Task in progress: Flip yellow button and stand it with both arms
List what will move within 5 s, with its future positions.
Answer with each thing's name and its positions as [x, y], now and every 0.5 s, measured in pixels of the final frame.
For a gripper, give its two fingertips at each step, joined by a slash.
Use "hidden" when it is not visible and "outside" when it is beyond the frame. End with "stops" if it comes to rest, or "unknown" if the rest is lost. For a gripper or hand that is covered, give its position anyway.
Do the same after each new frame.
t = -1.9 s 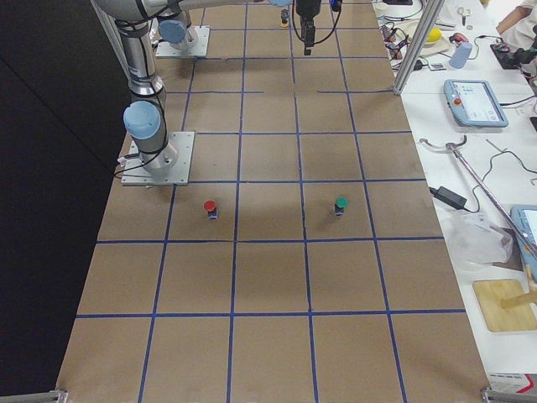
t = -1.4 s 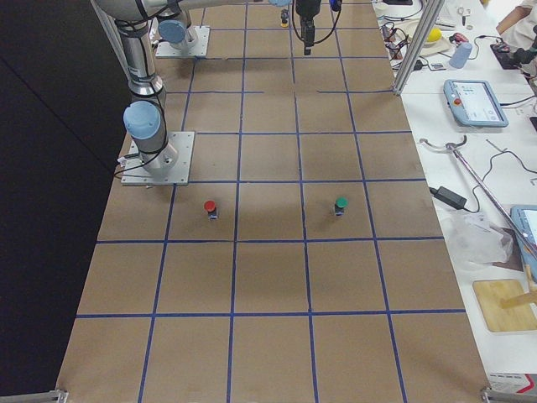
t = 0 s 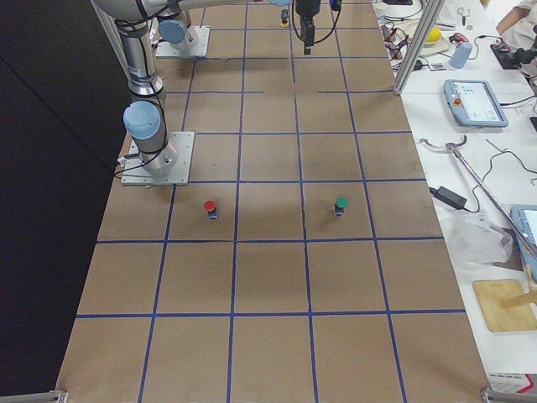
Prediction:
robot's left gripper: outside outside outside outside outside/[283, 6] [285, 6]/[280, 14] [286, 8]/[280, 15] [287, 10]/[281, 16] [286, 12]/[284, 14] [286, 6]/[286, 8] [293, 4]/[296, 3]

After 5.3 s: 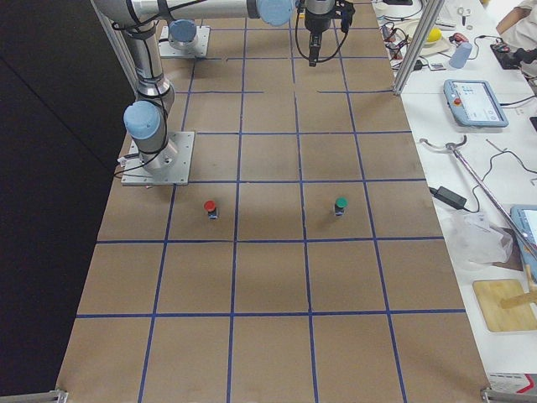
robot's left gripper: [297, 4]/[302, 3] [302, 6]/[308, 2] [308, 1]/outside outside outside outside outside outside outside outside [301, 6]/outside
robot's right gripper: [315, 44]/[313, 65] [316, 45]/[305, 70] [317, 21]/[300, 44] outside/[300, 20] outside/[299, 13] outside/[303, 9] outside/[306, 8] outside outside outside/[314, 2] [314, 28]/[309, 39]

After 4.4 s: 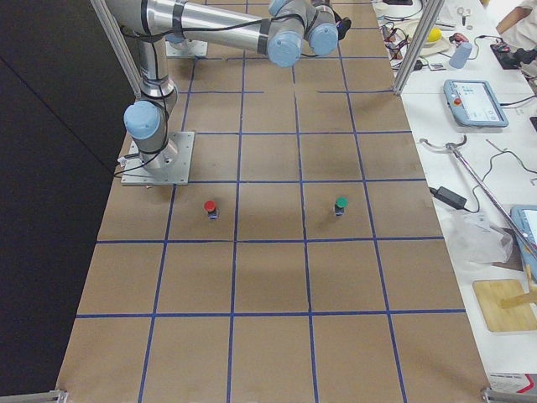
yellow push button: hidden hidden [291, 88] [289, 109] [284, 151] [279, 192] [273, 202] stops
robot's left gripper: outside [301, 5]/outside [299, 3]/[310, 6] outside/[293, 5] outside outside outside stops
robot's right gripper: outside [315, 23]/[310, 34] [300, 62]/[300, 73] [291, 105]/[295, 114] [285, 157]/[294, 164] [275, 189]/[287, 191] [268, 201]/[279, 200] [267, 202]/[279, 201] [267, 203]/[279, 202] [267, 203]/[292, 201] [289, 183]/[317, 181]

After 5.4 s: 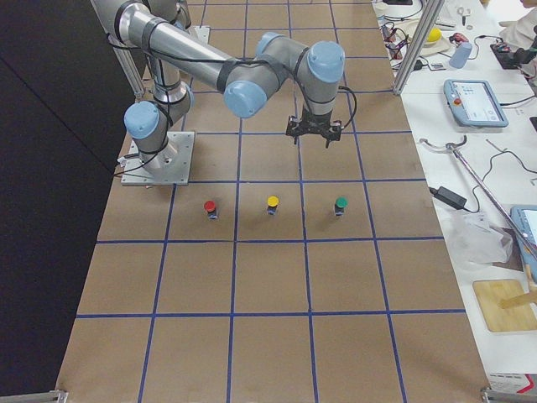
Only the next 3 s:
robot's right gripper: [297, 142]/[326, 145] [298, 91]/[323, 102] [298, 50]/[315, 65] [299, 42]/[307, 57] [299, 42]/[304, 57] stops

